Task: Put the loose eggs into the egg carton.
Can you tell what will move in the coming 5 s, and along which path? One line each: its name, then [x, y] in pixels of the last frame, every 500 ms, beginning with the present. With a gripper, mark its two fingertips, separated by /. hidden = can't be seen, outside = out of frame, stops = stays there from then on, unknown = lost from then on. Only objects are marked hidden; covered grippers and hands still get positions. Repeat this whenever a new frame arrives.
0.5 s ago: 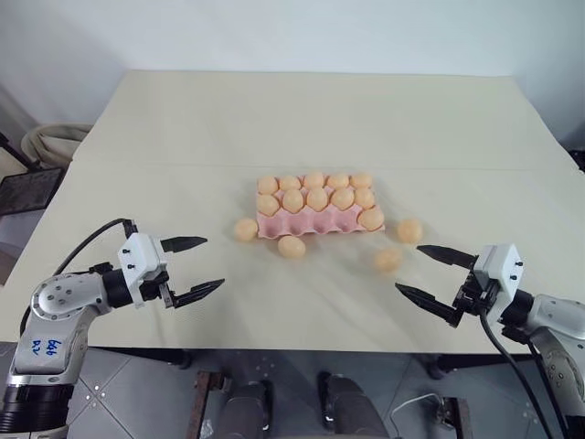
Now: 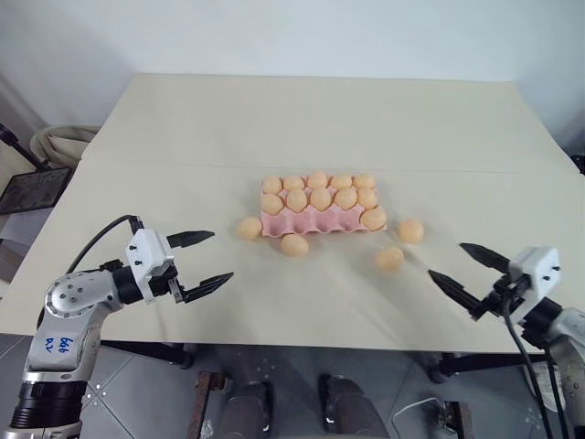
brown egg: [410, 231] [406, 221] [401, 210] [371, 187] [337, 215] [350, 218] [347, 219] stops
brown egg: [389, 259] [386, 258] [384, 257] [381, 256] [387, 259] [390, 262] [388, 259] [387, 260] [368, 248] [343, 234] [319, 219]
left gripper: [215, 233]/[234, 273] [219, 233]/[239, 273] [223, 233]/[243, 274] [226, 232]/[247, 273] [224, 232]/[246, 272] [227, 230]/[248, 272] [219, 231]/[239, 270] [219, 227]/[239, 265] [222, 226]/[243, 265] stops
right gripper: [459, 244]/[428, 270] [438, 225]/[409, 246] [417, 205]/[391, 222] [372, 175]/[351, 191] [349, 204]/[330, 223] [409, 217]/[384, 242] [466, 247]/[436, 279] [441, 236]/[415, 268] [394, 223]/[373, 253] [361, 215]/[341, 242] [327, 208]/[310, 232]

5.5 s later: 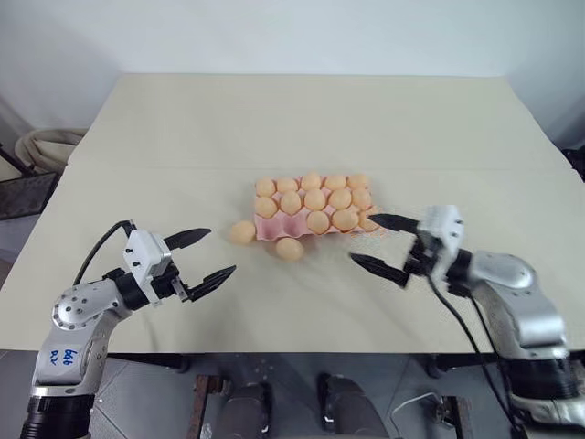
brown egg: [345, 219] [347, 219] [350, 219] [352, 219] stops
brown egg: [289, 249] [292, 248] [295, 248] [295, 244] [293, 237] [293, 219] [303, 222] stops
brown egg: [242, 232] [246, 232] [249, 231] hidden hidden hidden hidden [252, 230] [253, 230] [250, 230] [257, 218]
left gripper: [211, 230]/[237, 266] [211, 239]/[233, 275] [270, 248]/[288, 283] [285, 238]/[305, 267] [286, 227]/[307, 250] [293, 207]/[312, 225] [286, 202]/[306, 228] [217, 221]/[241, 254] [206, 228]/[231, 259] [246, 216]/[265, 240] [256, 205]/[272, 225]
right gripper: [367, 217]/[349, 254] [402, 239]/[385, 281] [404, 236]/[385, 277] [401, 234]/[380, 275] [400, 236]/[379, 277] [398, 237]/[377, 279] [395, 237]/[373, 277] [390, 236]/[370, 277] stops

